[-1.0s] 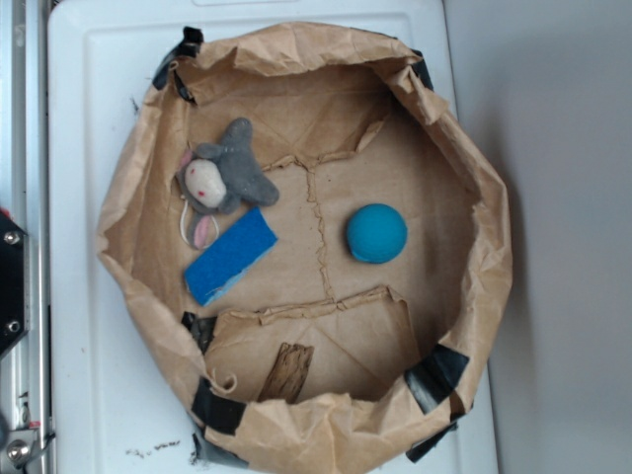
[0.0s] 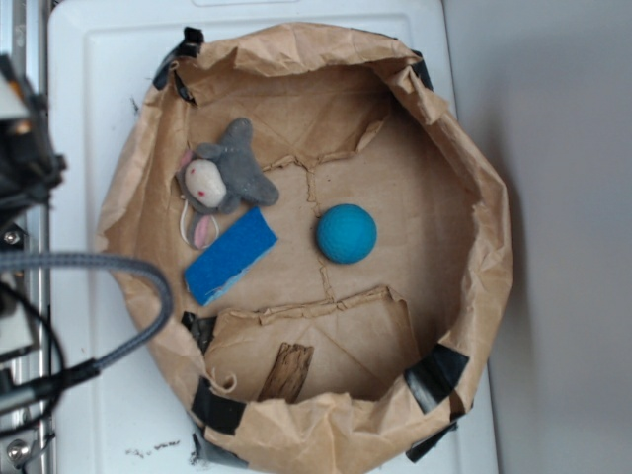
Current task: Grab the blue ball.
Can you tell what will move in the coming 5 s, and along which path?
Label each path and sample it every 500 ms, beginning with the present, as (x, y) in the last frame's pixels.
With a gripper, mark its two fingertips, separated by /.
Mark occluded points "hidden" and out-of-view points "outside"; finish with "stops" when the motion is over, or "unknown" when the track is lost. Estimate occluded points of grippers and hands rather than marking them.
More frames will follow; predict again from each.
black robot gripper: outside (232, 164)/(230, 316) (306, 170)/(301, 324) (292, 164)/(286, 307) (278, 158)/(272, 289) (339, 168)/(333, 295) (365, 183)/(354, 306) (357, 196)/(341, 299) (350, 208)/(327, 291) (336, 207)/(319, 276) (321, 202)/(308, 276)

